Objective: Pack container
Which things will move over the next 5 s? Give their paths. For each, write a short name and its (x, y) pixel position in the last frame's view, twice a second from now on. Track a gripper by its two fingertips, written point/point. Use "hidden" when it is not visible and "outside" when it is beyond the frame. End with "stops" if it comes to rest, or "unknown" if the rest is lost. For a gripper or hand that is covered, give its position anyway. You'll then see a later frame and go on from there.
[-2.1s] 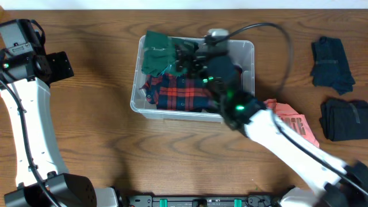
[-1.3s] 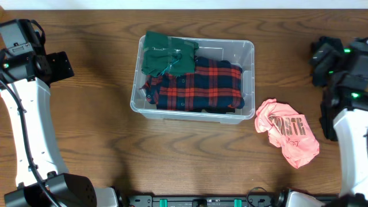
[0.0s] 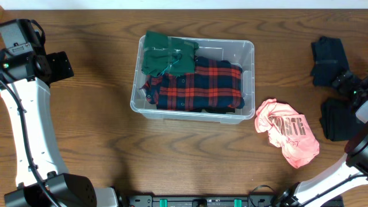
navy taped garment: (332, 65) (332, 65) (330, 62) (329, 55) (293, 47) (236, 42) (204, 49) (210, 54) (220, 66) stops
robot's right gripper: (341, 73)/(361, 88) (343, 75)/(352, 82) (342, 75)/(342, 75) (352, 45)/(352, 45) (304, 21)/(304, 21) (241, 26)/(241, 26) (213, 32)/(213, 32) (226, 32)/(226, 32) (238, 37)/(252, 34) (231, 41)/(236, 39) (208, 49)/(209, 48)

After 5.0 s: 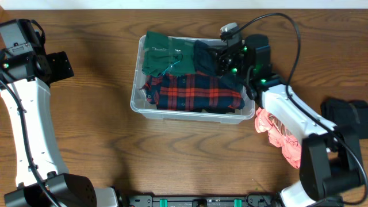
black taped garment: (346, 120) (346, 120) (346, 120) (346, 120) (346, 120) (346, 120) (346, 120) (342, 113) (330, 79) (267, 56) (176, 63)
robot's right gripper: (208, 49)/(209, 48) (205, 62)/(205, 62) (215, 44)/(236, 37) (318, 63)/(340, 84) (358, 108)/outside (345, 123)/(354, 150) (339, 122)/(349, 145) (344, 123)/(344, 124) (331, 84)/(331, 85) (257, 58)/(258, 58) (180, 73)/(181, 73)

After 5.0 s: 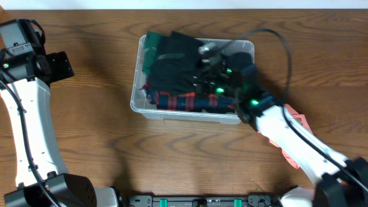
black taped garment: (176, 63) (162, 72) (160, 82) (162, 84) (162, 84) (162, 84) (162, 84) (161, 85) stops
robot's right gripper: (180, 73)/(181, 73) (166, 81)/(167, 80) (159, 96)/(173, 89) (180, 86)/(197, 77) (174, 71)/(191, 60) (172, 65)/(189, 55) (167, 61)/(183, 51) (160, 69)/(174, 59) (163, 80)/(178, 70) (166, 83)/(188, 69) (236, 61)/(267, 62)

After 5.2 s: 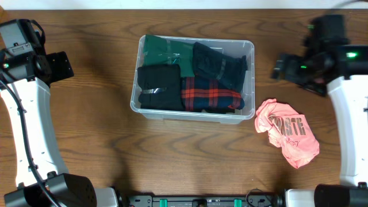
pink printed shirt: (288, 132) (288, 132) (287, 132) (285, 129) (280, 120) (279, 87) (257, 63) (216, 78) (213, 91) (214, 94) (215, 95)
robot's right gripper: (278, 75)/(309, 89) (308, 113)/(333, 136) (290, 135)/(313, 157) (286, 137)/(304, 156) (294, 132)/(295, 133) (293, 86)/(293, 86) (273, 58)/(273, 58) (227, 81)/(228, 81) (221, 92)/(234, 91) (229, 76)/(246, 74) (222, 87)/(226, 87)

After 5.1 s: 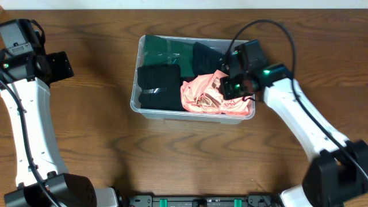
robot's right gripper: (219, 91)/(223, 90) (224, 82)/(242, 79) (260, 82)/(296, 79) (297, 96)/(342, 94) (286, 100)/(325, 99) (271, 112)/(303, 112) (266, 117)/(298, 115) stops

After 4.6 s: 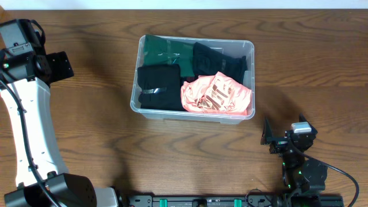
robot's left gripper: (26, 76)/(61, 67) (27, 67)/(66, 58) (31, 61)/(72, 49) (69, 87)/(105, 80) (84, 107)/(116, 102) (91, 115)/(121, 110) (96, 117)/(125, 113) stops

